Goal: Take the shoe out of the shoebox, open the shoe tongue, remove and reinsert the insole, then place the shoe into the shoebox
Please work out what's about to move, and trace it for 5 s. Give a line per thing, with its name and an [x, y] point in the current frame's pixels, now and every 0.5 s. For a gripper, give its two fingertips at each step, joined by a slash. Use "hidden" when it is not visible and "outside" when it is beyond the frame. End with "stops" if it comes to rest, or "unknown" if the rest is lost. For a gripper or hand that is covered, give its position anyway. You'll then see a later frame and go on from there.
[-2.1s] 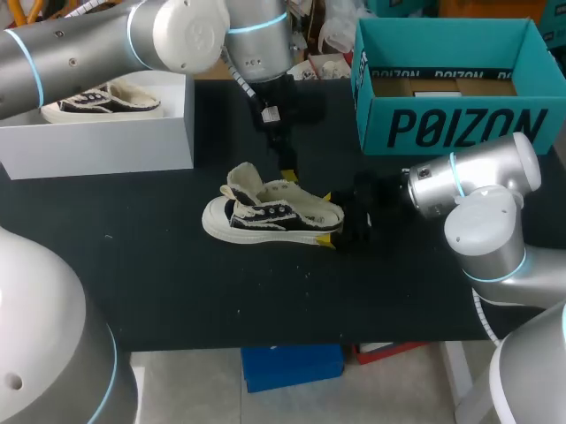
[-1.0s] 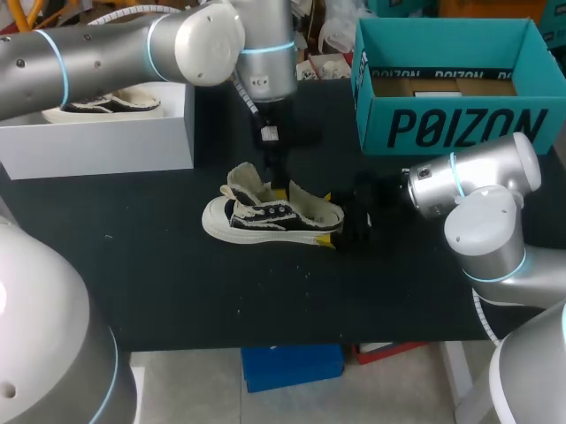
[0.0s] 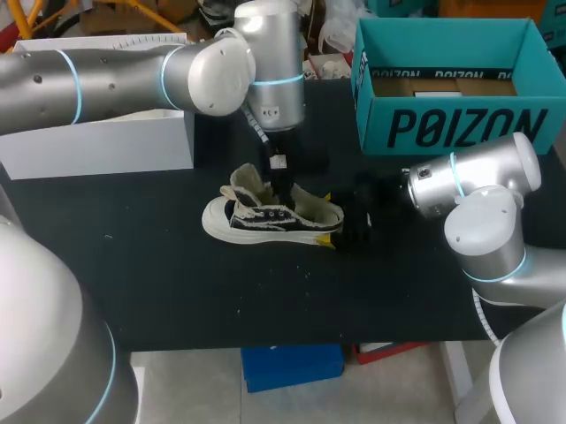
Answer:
robot's left gripper: [290, 230]/[290, 230] [292, 234]/[292, 234] [292, 230]/[291, 237] [286, 231]/[287, 238] [276, 230]/[278, 240] [271, 228]/[272, 239] [269, 222]/[270, 234] [270, 229]/[270, 229] [269, 219]/[269, 220] [268, 211]/[268, 211] [282, 201]/[285, 217]

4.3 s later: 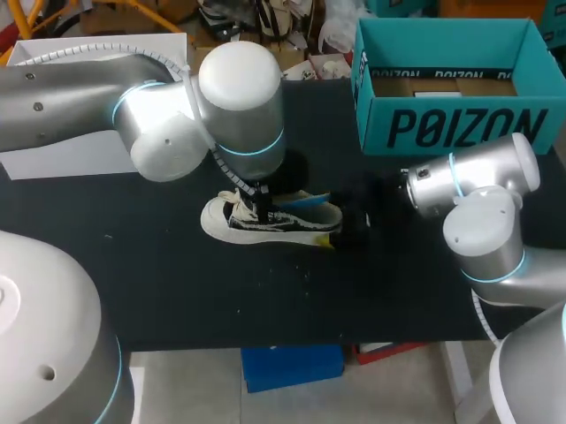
blue and white insole: [281, 208] [284, 207] [288, 206] [291, 204] [300, 199] [302, 178] [305, 151] [308, 128] [313, 128] [316, 121] [320, 113]
robot's left gripper: [265, 211]/[266, 212] [277, 203]/[278, 212] [289, 200]/[291, 213] [304, 199]/[305, 206] [314, 198]/[314, 201] [309, 173]/[310, 177] [315, 118]/[315, 121] [302, 113]/[302, 116] [303, 108]/[302, 111] [304, 84]/[303, 86] [313, 80]/[312, 82]

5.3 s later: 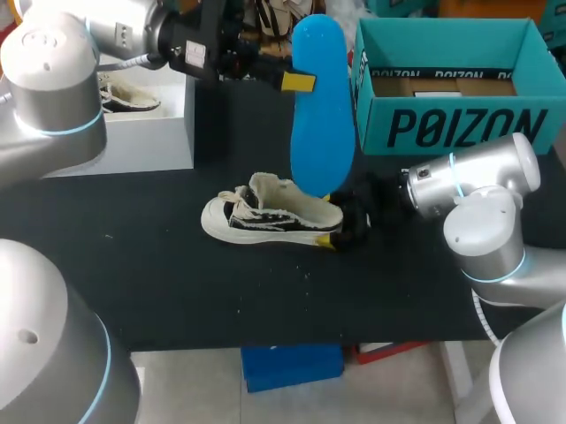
robot's right gripper: [315, 240]/[316, 211] [322, 243]/[322, 208] [338, 228]/[334, 194] [337, 228]/[333, 192] [331, 223]/[323, 187] [326, 223]/[318, 188] [324, 223]/[316, 188] [322, 221]/[314, 187] [321, 225]/[318, 191] [325, 230]/[324, 197] [327, 234]/[326, 202]

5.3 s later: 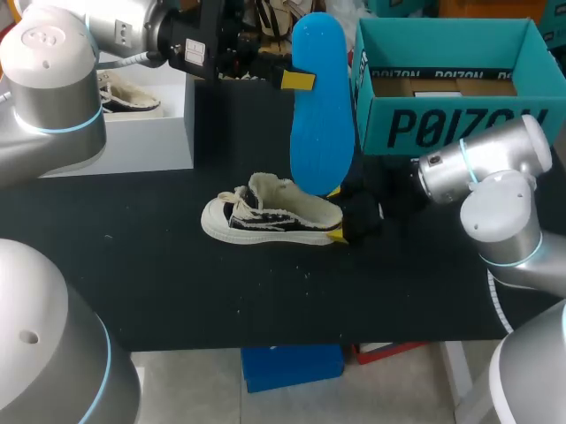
black and white canvas sneaker: [272, 215] [272, 215] [272, 215] [272, 215] [272, 215] [272, 215] [272, 213] [283, 201] [306, 175] [311, 176] [309, 181]
robot's right gripper: [327, 236]/[326, 204] [340, 221]/[338, 186] [335, 210]/[327, 174] [311, 206]/[302, 172] [292, 208]/[282, 175] [284, 204]/[278, 184] [281, 194]/[281, 194] [291, 183]/[291, 182] [313, 159]/[313, 158] [319, 158]/[320, 158] [318, 168]/[319, 168]

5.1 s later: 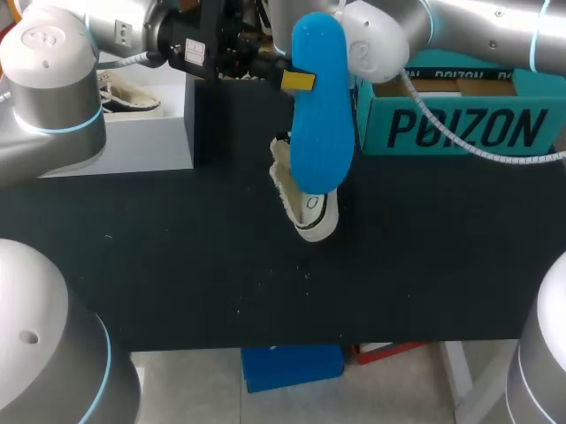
black and white canvas sneaker: [308, 182] [316, 188] [317, 196] stops
blue and white insole: [322, 107] [322, 107] [322, 107] [322, 107] [322, 107] [322, 107] [322, 107] [322, 108] [328, 118] [339, 127] [337, 135]
robot's left gripper: [315, 79]/[313, 81] [315, 79]/[313, 81] [315, 79]/[313, 81] [315, 79]/[313, 81] [315, 79]/[313, 81] [315, 79]/[313, 81] [315, 79]/[313, 81] [315, 79]/[313, 81] [330, 102]/[329, 105] [342, 121]/[341, 125] [353, 129]/[352, 134]
robot's right gripper: [318, 172]/[319, 172] [325, 186]/[326, 186] [318, 180]/[348, 185] [319, 152]/[359, 166] [330, 150]/[365, 169] [345, 139]/[369, 169] [363, 126]/[368, 161] [375, 127]/[370, 161] stops

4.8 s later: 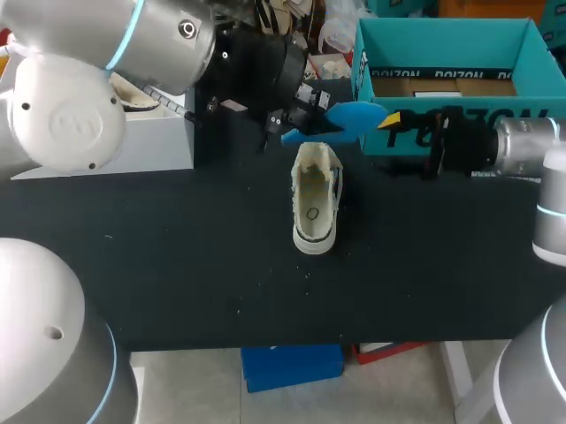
blue and white insole: [337, 124] [338, 153] [334, 179] [342, 190] [337, 206] [330, 222] [317, 235] [308, 225] [311, 208] [315, 193] [316, 192]
robot's left gripper: [343, 121]/[341, 125] [346, 152]/[345, 157] [336, 189]/[334, 193] [340, 203]/[338, 207] [339, 237]/[337, 240] [326, 242]/[325, 245] [311, 264]/[310, 266] [300, 252]/[300, 254] [305, 229]/[305, 230] [310, 216]/[310, 217] [311, 215]/[310, 217]
robot's right gripper: [376, 127]/[372, 161] [376, 127]/[372, 161] [376, 127]/[372, 162] [376, 126]/[371, 161] [376, 127]/[372, 161] [376, 127]/[372, 161] [376, 127]/[371, 161] [376, 127]/[371, 161] [376, 127]/[372, 161] [376, 127]/[371, 161] [365, 141]/[362, 173]

